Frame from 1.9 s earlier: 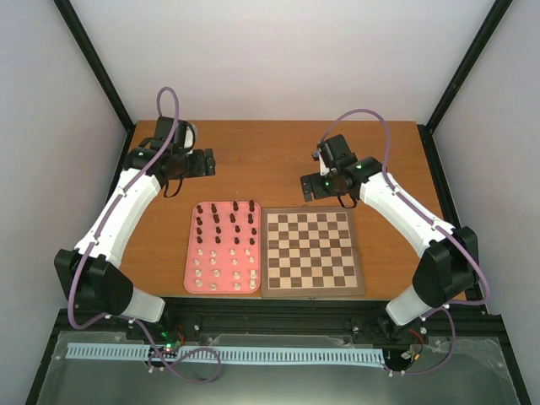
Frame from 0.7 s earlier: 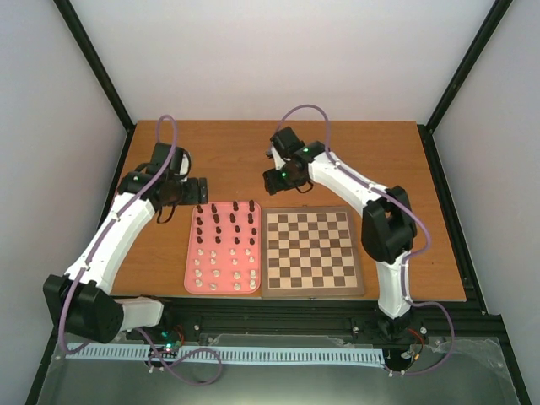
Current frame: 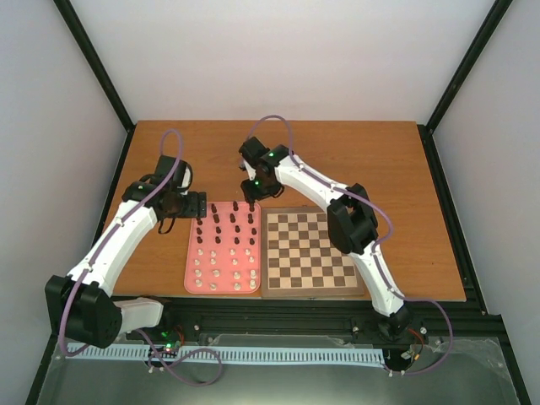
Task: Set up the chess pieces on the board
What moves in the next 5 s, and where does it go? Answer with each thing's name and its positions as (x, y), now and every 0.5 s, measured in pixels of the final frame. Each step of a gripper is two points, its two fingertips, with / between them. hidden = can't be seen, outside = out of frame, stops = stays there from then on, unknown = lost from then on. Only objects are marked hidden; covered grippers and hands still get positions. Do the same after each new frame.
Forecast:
dark chess king: (251, 206) (251, 206) (251, 206) (251, 206) (251, 203) hidden (313, 208) (310, 212) stops
robot's right gripper: (247, 201)/(260, 197) (245, 205)/(257, 200) (247, 206)/(257, 202) (249, 208)/(254, 206) (250, 206)/(253, 205) (273, 191)/(276, 189) (311, 207)/(314, 207) (309, 212)/(312, 211) stops

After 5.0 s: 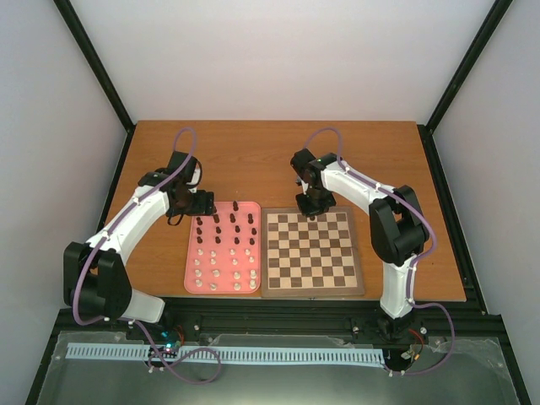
dark chess queen: (251, 219) (251, 219) (251, 219) (251, 219) (251, 219) (251, 219) (251, 219) (251, 218) (249, 210) (296, 203) (299, 210)
robot's left gripper: (183, 209)/(211, 209) (184, 209)/(212, 209) (184, 209)/(212, 208) (168, 210)/(195, 205) (163, 217)/(191, 208) stops
robot's right gripper: (311, 215)/(314, 214) (307, 217)/(317, 214) (294, 195)/(313, 190) (250, 194)/(266, 187) (244, 211)/(257, 204) (243, 223)/(254, 216) (246, 224)/(255, 218) (248, 222)/(252, 219) (250, 214)/(251, 213) (291, 202)/(293, 201) (297, 212)/(298, 211)

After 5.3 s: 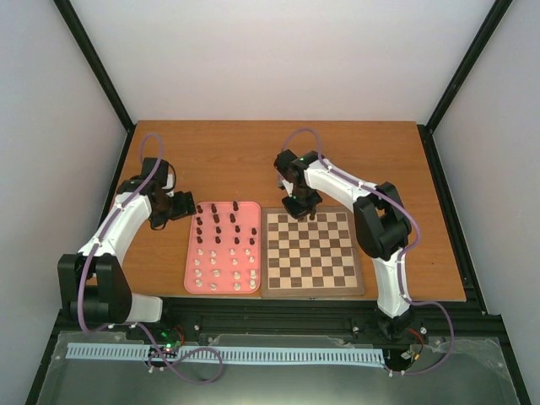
robot's right gripper: (300, 216)/(301, 216) (301, 217)/(302, 216) (299, 218)/(304, 215) (292, 208)/(302, 203) (266, 180)/(283, 173) (234, 200)/(245, 195) (231, 203)/(240, 199) (231, 205)/(237, 203) (233, 205)/(235, 204) (239, 194)/(241, 193) (307, 191)/(310, 191)

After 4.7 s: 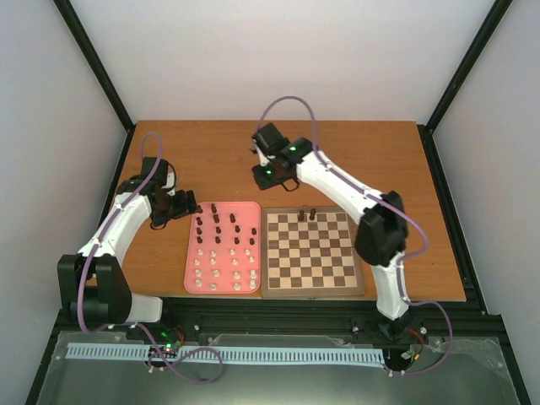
robot's right gripper: (263, 181)/(265, 180) (322, 199)/(325, 199) (322, 211)/(325, 210) (321, 210)/(324, 210) (321, 212)/(325, 212) (319, 212)/(327, 211) (319, 208)/(329, 207) (299, 174)/(310, 173) (233, 202)/(245, 196) (226, 219)/(236, 212) (228, 220)/(237, 215)

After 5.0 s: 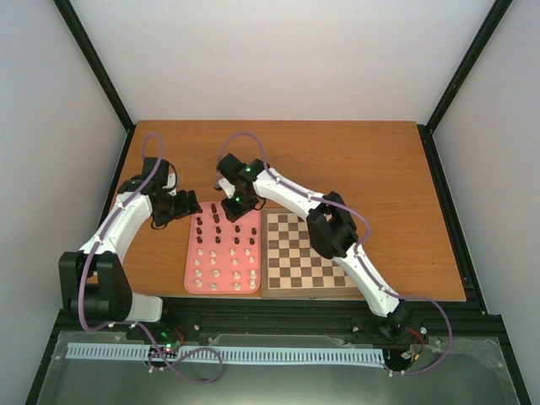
dark chess bishop: (232, 218) (232, 218) hidden hidden hidden (293, 216) stops
robot's right gripper: (228, 220)/(236, 215) (231, 218)/(233, 216) (237, 205)/(239, 203) (285, 203)/(287, 202) (288, 211)/(290, 210) (290, 215)/(293, 214) (291, 215)/(294, 214) (290, 215)/(295, 213) (284, 210)/(292, 207) (248, 194)/(259, 189) (215, 211)/(225, 205)

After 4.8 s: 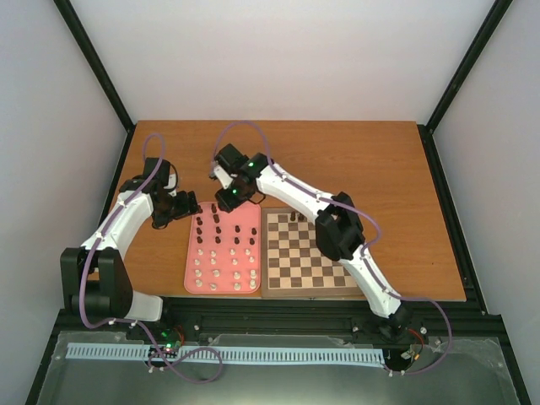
robot's right gripper: (221, 208)/(231, 202) (214, 214)/(223, 209) (211, 218)/(219, 213) (212, 219)/(218, 215) (213, 217)/(216, 216) (216, 211)/(219, 210) (264, 185)/(267, 184) (319, 192)/(322, 191) (333, 206)/(336, 205) (330, 211)/(333, 211) (329, 212)/(332, 212)

